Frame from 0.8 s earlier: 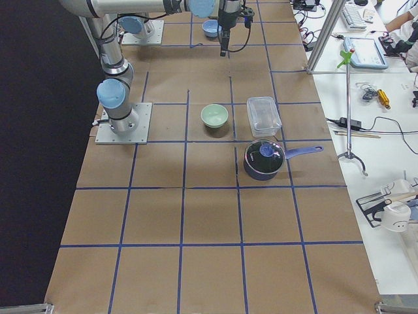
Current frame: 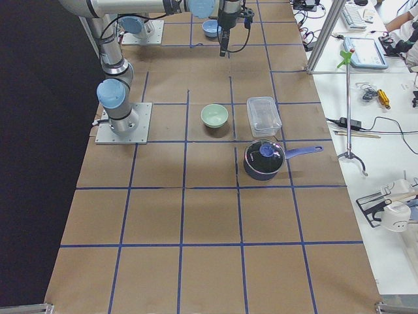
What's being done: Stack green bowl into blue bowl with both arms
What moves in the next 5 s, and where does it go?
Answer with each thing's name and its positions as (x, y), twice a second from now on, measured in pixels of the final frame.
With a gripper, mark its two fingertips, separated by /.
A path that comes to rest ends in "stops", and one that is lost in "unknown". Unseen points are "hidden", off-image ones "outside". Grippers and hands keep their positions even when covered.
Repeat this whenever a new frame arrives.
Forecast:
green bowl: (214, 116) (214, 116) (214, 116) (214, 116) (214, 116) (214, 117) (214, 118) (214, 119) (218, 108) (224, 95) (229, 82)
blue bowl: (212, 28) (212, 28) hidden hidden (212, 28) (216, 33) (224, 42) (232, 50) (232, 56) (231, 61) (231, 65)
right gripper: (222, 56)/(223, 54) (223, 63)/(225, 60) (222, 81)/(224, 78) (220, 104)/(222, 101) (216, 119)/(217, 116) (214, 125)/(216, 122) (215, 127)/(216, 124) (215, 129)/(216, 127) (220, 119)/(221, 117) (226, 108)/(226, 105) (231, 96)/(232, 93)
left gripper: outside outside outside (215, 31)/(216, 29) (214, 35)/(215, 32) (218, 41)/(219, 38) (224, 49)/(225, 47) (230, 58)/(231, 55) stops

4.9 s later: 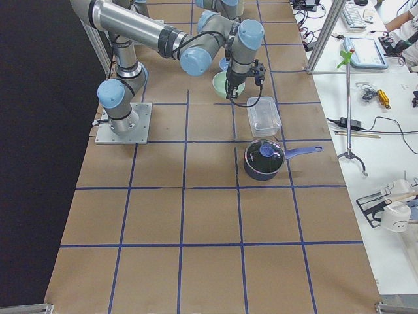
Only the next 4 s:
green bowl: (228, 84) (232, 73) (234, 63) (234, 56) (233, 54) (232, 62) stops
right gripper: (231, 98)/(231, 96) (233, 85)/(234, 83) (234, 74)/(235, 72) (232, 66)/(233, 64) (230, 63)/(231, 60) (229, 69)/(230, 66) (232, 68)/(233, 65) (232, 64)/(233, 61) (229, 60)/(230, 56)

